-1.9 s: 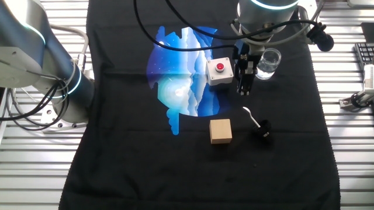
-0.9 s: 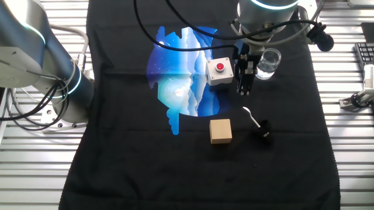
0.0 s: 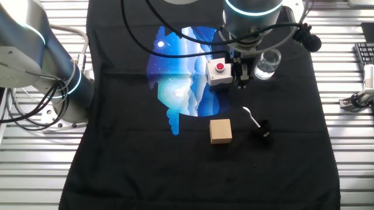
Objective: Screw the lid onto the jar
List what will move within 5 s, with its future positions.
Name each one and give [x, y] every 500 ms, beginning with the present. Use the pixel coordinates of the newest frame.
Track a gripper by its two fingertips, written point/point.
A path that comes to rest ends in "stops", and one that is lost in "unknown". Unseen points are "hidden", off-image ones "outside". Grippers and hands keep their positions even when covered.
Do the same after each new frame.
black two-finger gripper: [241, 88]/[240, 82] [242, 83]/[239, 67] [243, 82]/[239, 61] [243, 81]/[239, 60] [250, 91]/[245, 69] [261, 94]/[255, 72] [272, 96]/[264, 74] [279, 102]/[269, 79] [280, 110]/[270, 87] [280, 118]/[270, 95] [280, 126]/[269, 103]

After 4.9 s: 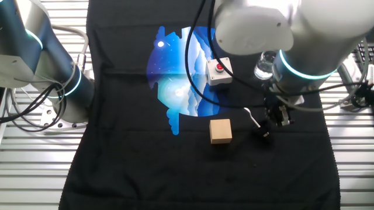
black two-finger gripper: [280, 124]/[269, 101] [278, 133]/[265, 110] [277, 134]/[265, 110] [277, 134]/[265, 110] [278, 134]/[265, 110] [278, 135]/[265, 111] [279, 132]/[268, 109] [279, 135]/[266, 111] [285, 138]/[271, 115] [291, 142]/[276, 119] [295, 144]/[278, 122]

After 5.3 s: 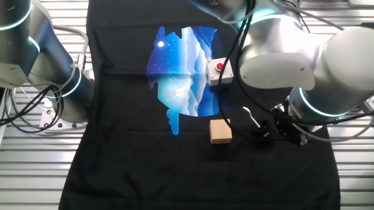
black two-finger gripper: [296, 144]/[277, 122] [296, 142]/[274, 124] [297, 139]/[271, 126] [297, 135]/[268, 129] [293, 129]/[266, 133] [287, 124]/[264, 136] [280, 120]/[265, 138] [275, 118]/[266, 139] [271, 118]/[266, 140] [271, 120]/[265, 142] [271, 122]/[263, 144]

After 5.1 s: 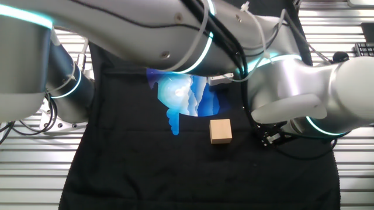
black two-finger gripper: [271, 123]/[263, 144] [272, 125]/[261, 144] [274, 127]/[261, 145] [277, 128]/[261, 145] [278, 129]/[259, 144] [279, 131]/[257, 143] [279, 132]/[255, 142] [279, 133]/[254, 140] [278, 133]/[252, 138] [277, 132]/[251, 136] [276, 130]/[251, 134]

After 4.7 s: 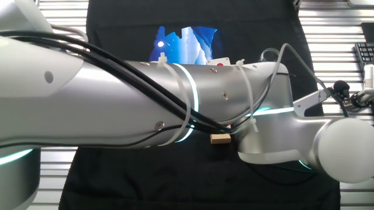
black lid with white spoon: hidden hidden hidden hidden hidden hidden hidden [275, 116] [278, 109] [279, 103] [278, 98]
black two-finger gripper: [277, 131]/[251, 135] [276, 130]/[251, 133] [271, 128]/[257, 131] [270, 128]/[257, 130] [271, 127]/[258, 129] [273, 124]/[259, 125] [278, 122]/[264, 122] [282, 118]/[269, 118] [285, 112]/[272, 111] [286, 106]/[273, 105] [285, 102]/[272, 100]

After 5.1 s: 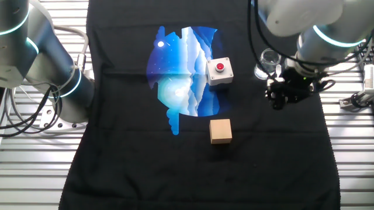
black lid with white spoon: [278, 97] [277, 90] [275, 87] [274, 84] [271, 82] [268, 79] [266, 77] [264, 74] [262, 72] stops
black two-finger gripper: [285, 101]/[272, 99] [284, 94]/[271, 92] [282, 91]/[269, 88] [281, 88]/[267, 85] [278, 85]/[264, 82] [274, 83]/[261, 79] [272, 80]/[259, 76] [270, 77]/[258, 74] [269, 75]/[256, 71] stops

